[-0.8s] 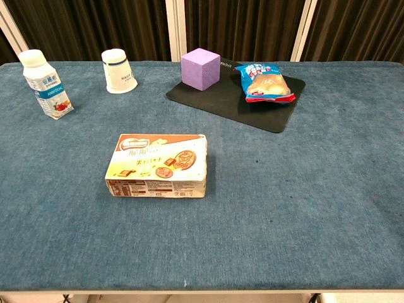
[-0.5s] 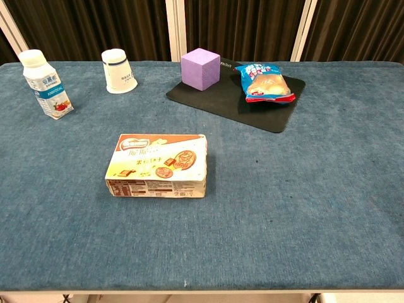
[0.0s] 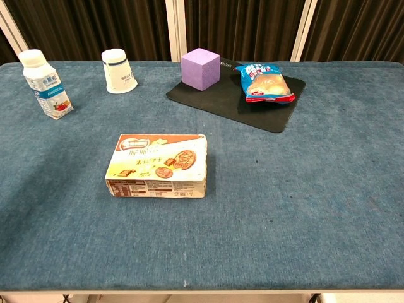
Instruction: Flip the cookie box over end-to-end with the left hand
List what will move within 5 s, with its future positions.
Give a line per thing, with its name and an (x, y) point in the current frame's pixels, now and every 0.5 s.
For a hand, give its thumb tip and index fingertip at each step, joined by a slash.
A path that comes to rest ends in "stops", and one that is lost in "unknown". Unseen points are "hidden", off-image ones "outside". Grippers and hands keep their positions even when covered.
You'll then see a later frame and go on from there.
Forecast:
cookie box: (157, 165) (157, 165) (157, 165) (157, 165) (158, 161) (165, 137) (185, 95) (184, 100) (175, 112) (170, 112) (168, 110)
left robot hand: outside (113, 167)/(157, 93) (170, 186)/(205, 116) (180, 190)/(209, 125) (183, 186)/(206, 129) (193, 157)/(207, 101) (204, 91)/(201, 40) (192, 85)/(182, 44) (180, 103)/(172, 60) (171, 107)/(167, 57) (155, 105)/(161, 44)

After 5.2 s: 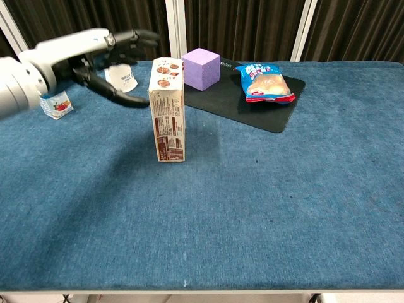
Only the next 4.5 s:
cookie box: (168, 110) (168, 110) (168, 110) (168, 110) (167, 110) (181, 94) (208, 85) (205, 118) (196, 136) (194, 139)
left robot hand: (147, 104)/(158, 37) (158, 101)/(177, 37) (166, 110)/(189, 48) (171, 116)/(193, 57) (172, 114)/(188, 74) (182, 89)/(190, 59) (194, 79)/(201, 44) (188, 124)/(197, 69) (165, 136)/(181, 70) outside

